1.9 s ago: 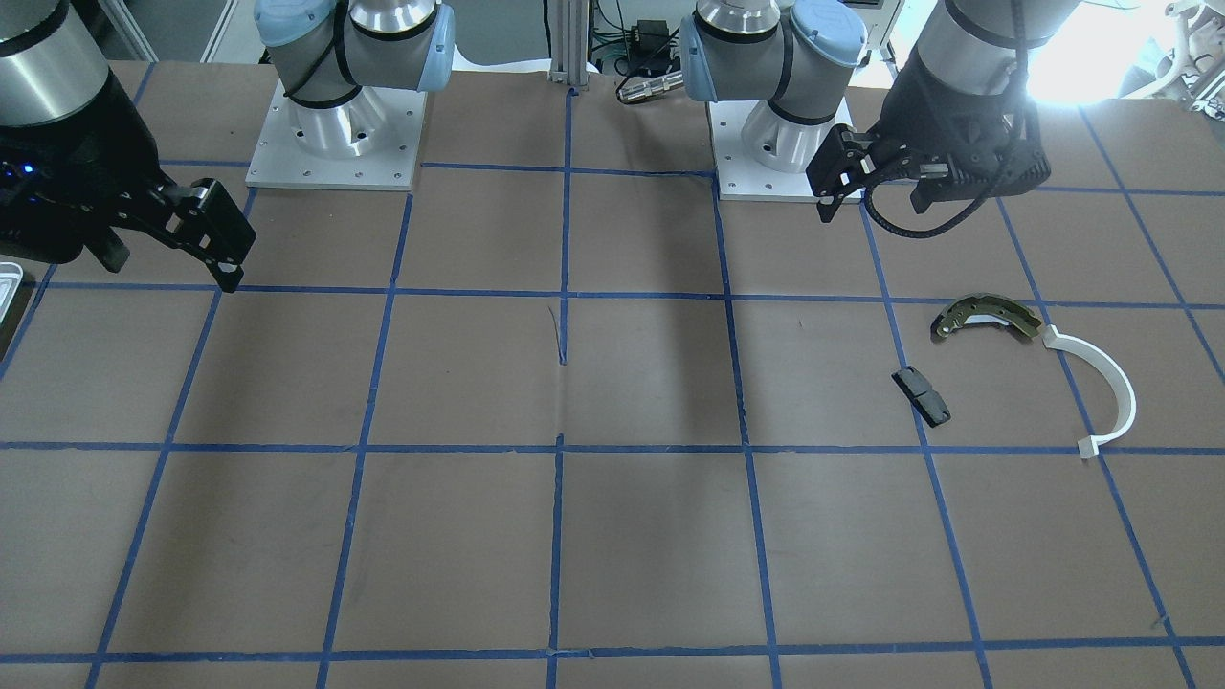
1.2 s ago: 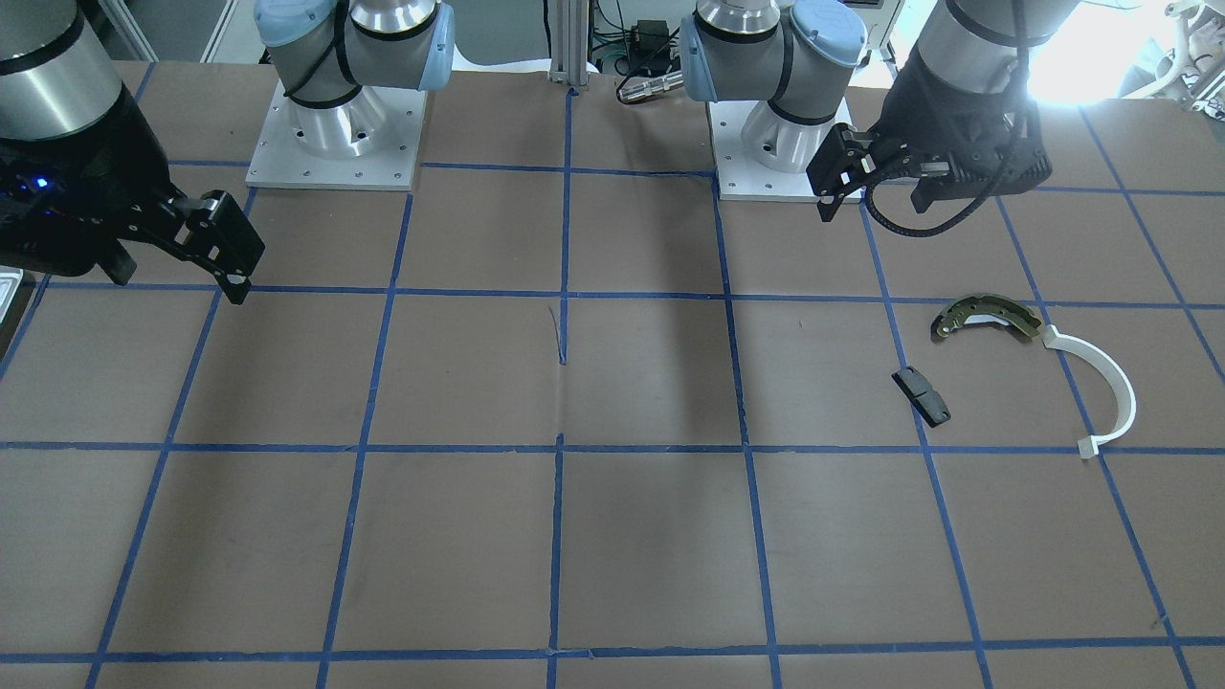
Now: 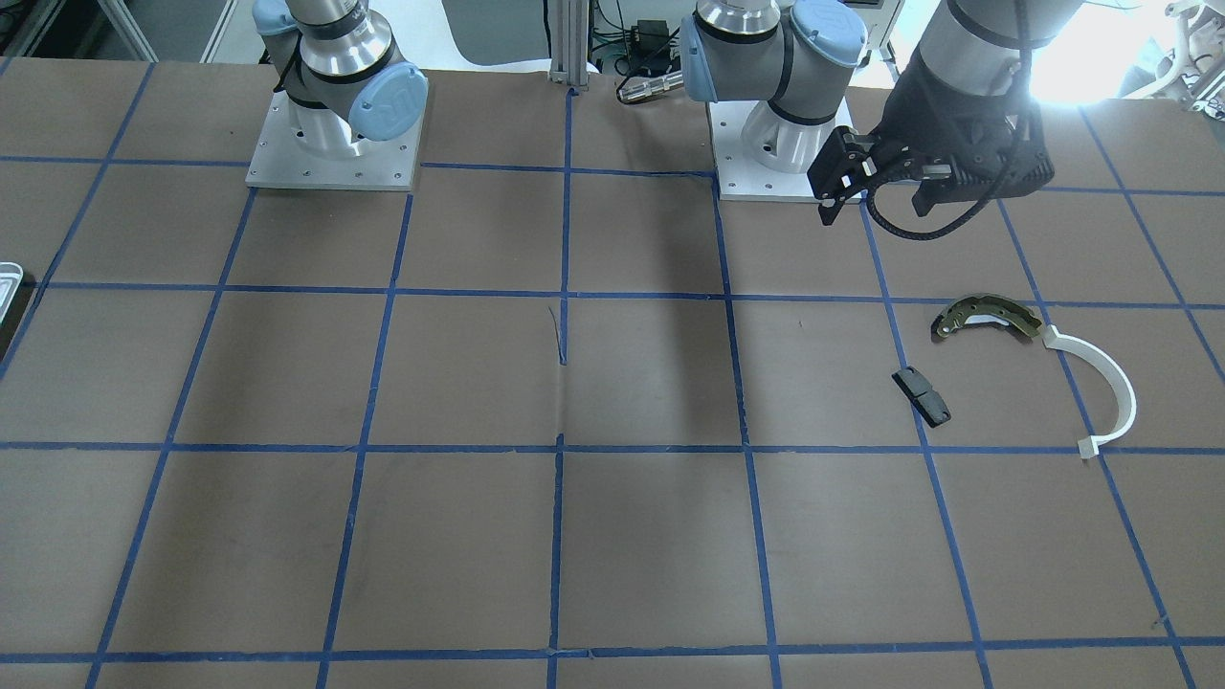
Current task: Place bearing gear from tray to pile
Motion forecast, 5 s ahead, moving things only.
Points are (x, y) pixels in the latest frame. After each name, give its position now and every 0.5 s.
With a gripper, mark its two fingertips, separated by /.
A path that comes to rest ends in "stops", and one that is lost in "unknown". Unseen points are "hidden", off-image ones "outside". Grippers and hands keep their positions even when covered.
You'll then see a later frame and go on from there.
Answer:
robot's right gripper: outside outside outside outside outside outside outside outside (94, 372)/(71, 373) (319, 411)/(299, 409) (528, 427)/(510, 424)

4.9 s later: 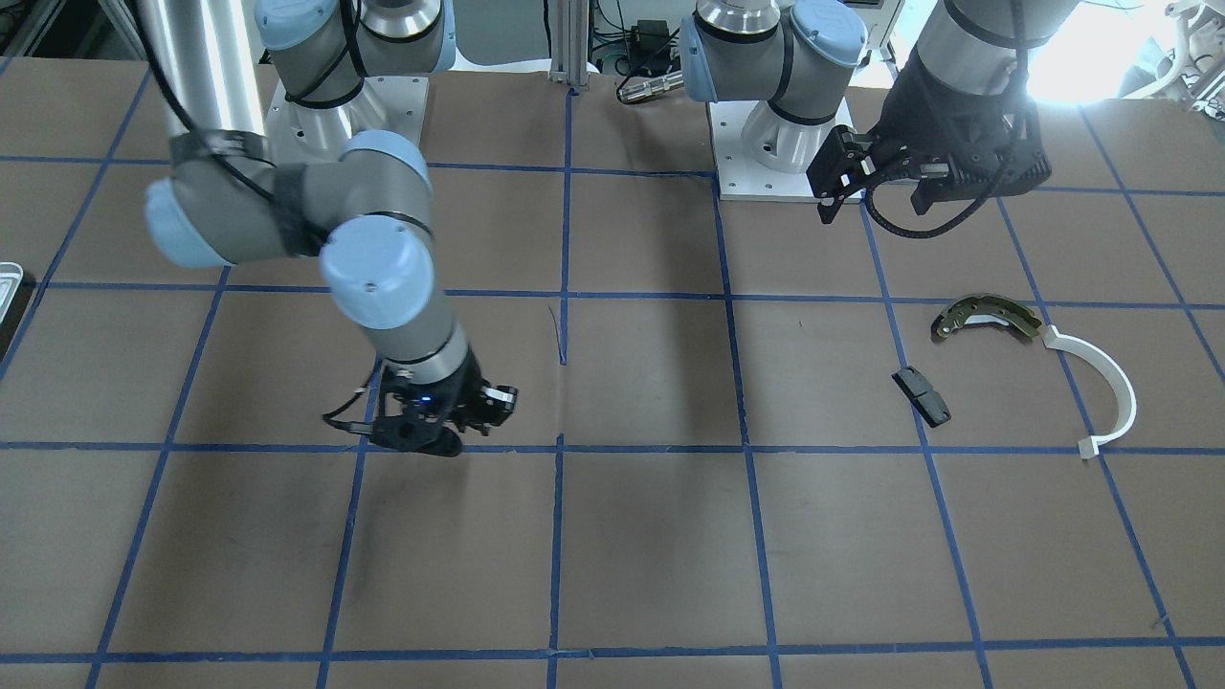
robot's left gripper: (912, 210)/(827, 218) (912, 209)/(827, 218) (911, 211)/(827, 219) (872, 250)/(787, 254) (760, 319)/(676, 318) (680, 390)/(602, 392) (618, 420)/(546, 423) (617, 431)/(552, 432) (605, 436)/(567, 436) (610, 440)/(592, 440) (748, 453)/(729, 453)
robot's right gripper: (504, 427)/(486, 424) (572, 422)/(550, 418) (450, 432)/(377, 420) (120, 376)/(29, 371) outside outside outside outside outside outside outside

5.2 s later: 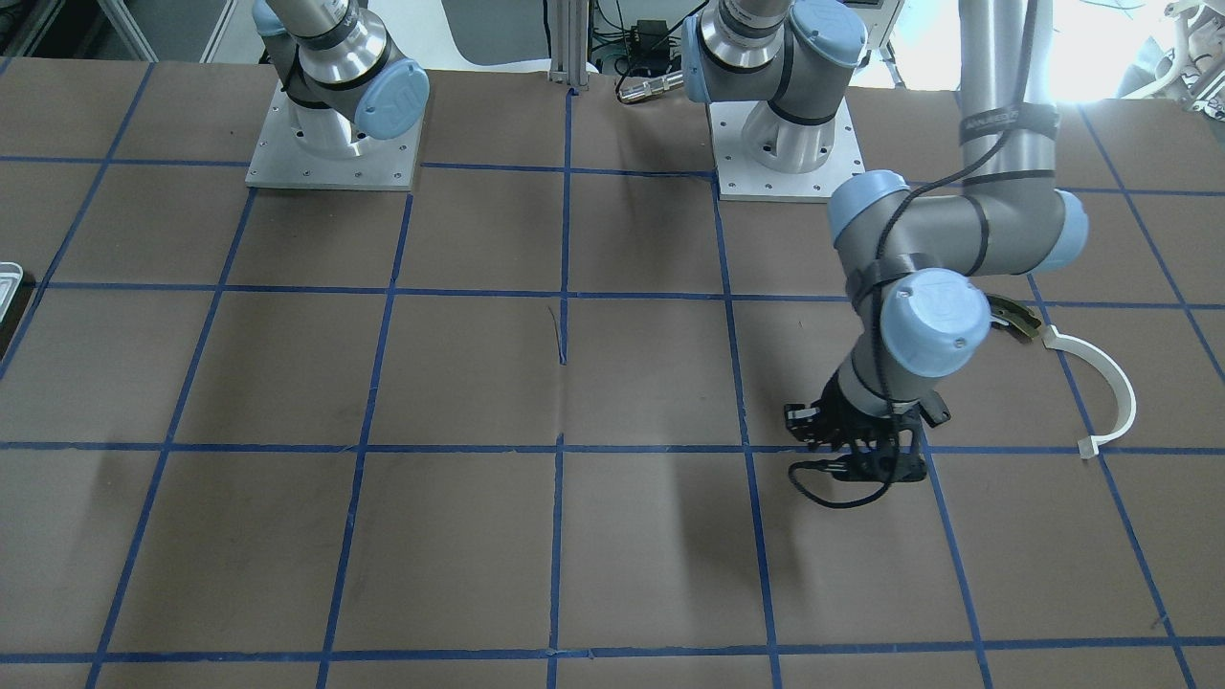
robot's left gripper: (819, 446)/(801, 446) (978, 417)/(961, 418) (998, 408)/(982, 408) (1009, 417)/(977, 417) (1018, 433)/(948, 430) (952, 436)/(880, 436) (886, 431)/(815, 434) (789, 429)/(718, 438) (666, 438)/(596, 449) (618, 461)/(550, 471) (597, 468)/(532, 481)
robot's right gripper: outside (144, 418)/(127, 418) (253, 428)/(237, 426) (277, 427)/(261, 424) (413, 416)/(397, 414) (557, 432)/(543, 431) (546, 433)/(489, 423) (328, 330)/(240, 315) (298, 277)/(204, 261) (310, 261)/(217, 247) (312, 261)/(219, 247)

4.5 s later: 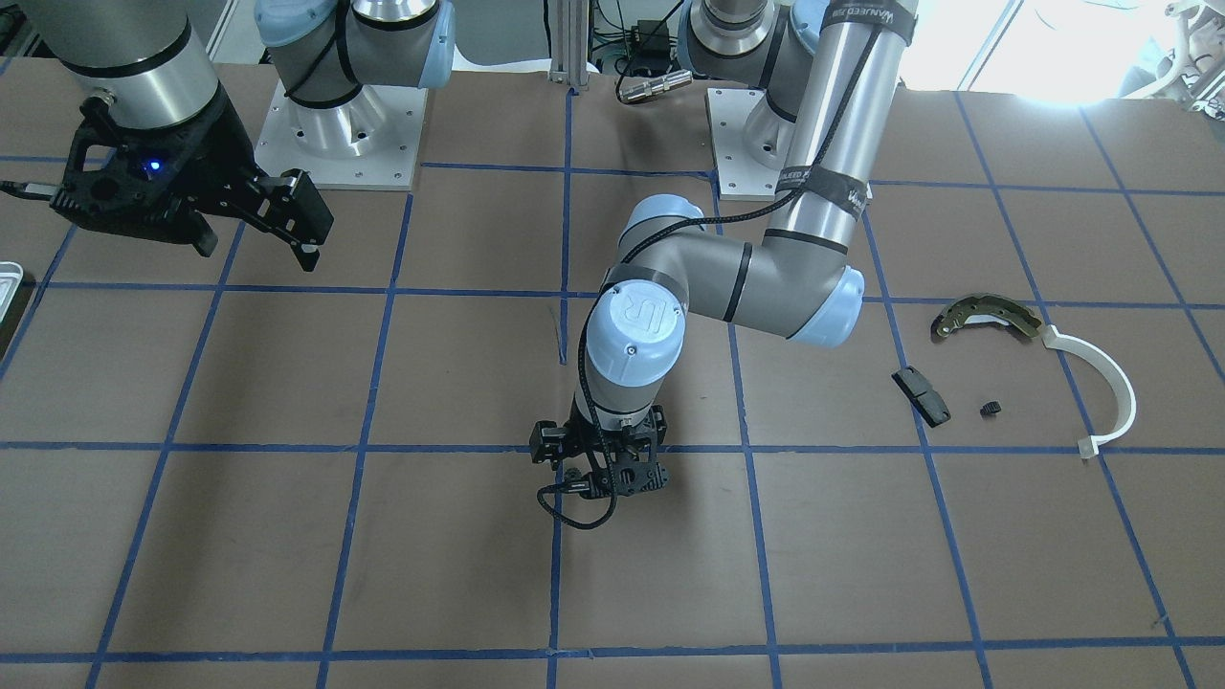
robot's left gripper: (617, 461)/(549, 472) (596, 469)/(532, 481) (575, 481)/(552, 485) (609, 484)/(591, 487) (749, 475)/(730, 475) (908, 446)/(889, 445) (981, 420)/(964, 420) (988, 414)/(970, 413) (999, 411)/(933, 407) (870, 393)/(787, 393) (828, 310)/(733, 309)

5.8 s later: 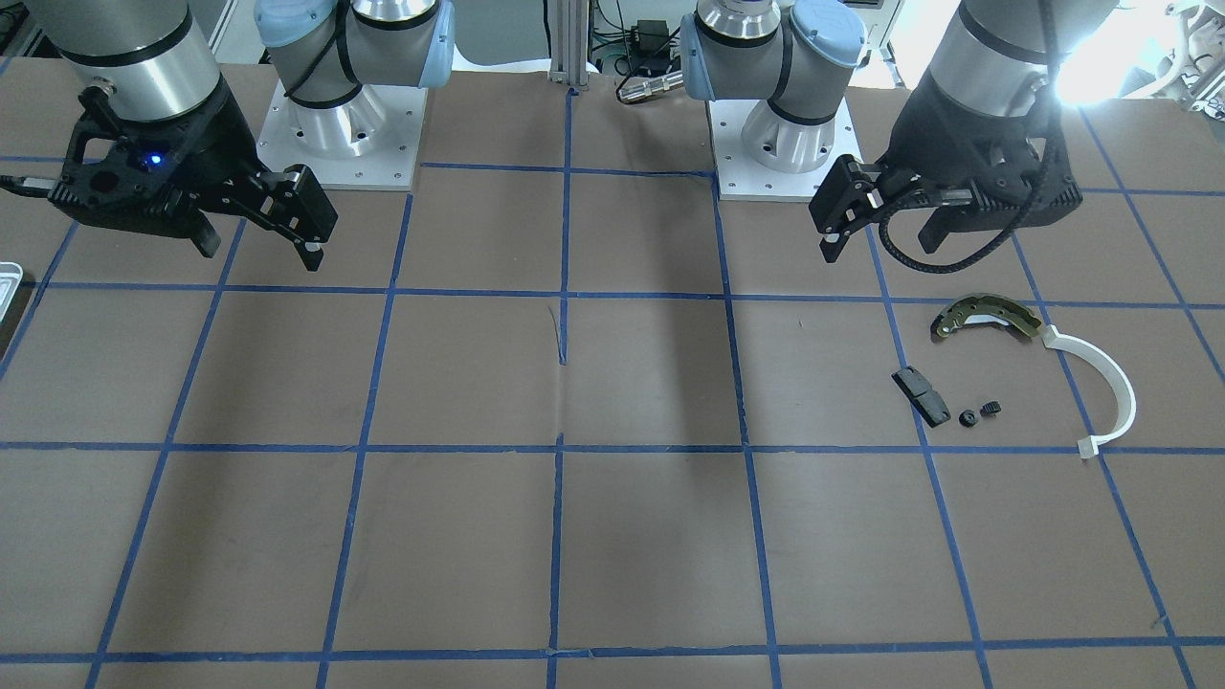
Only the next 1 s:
robot's left gripper: (920, 248)/(830, 256) (915, 244)/(827, 254) (890, 238)/(800, 242)

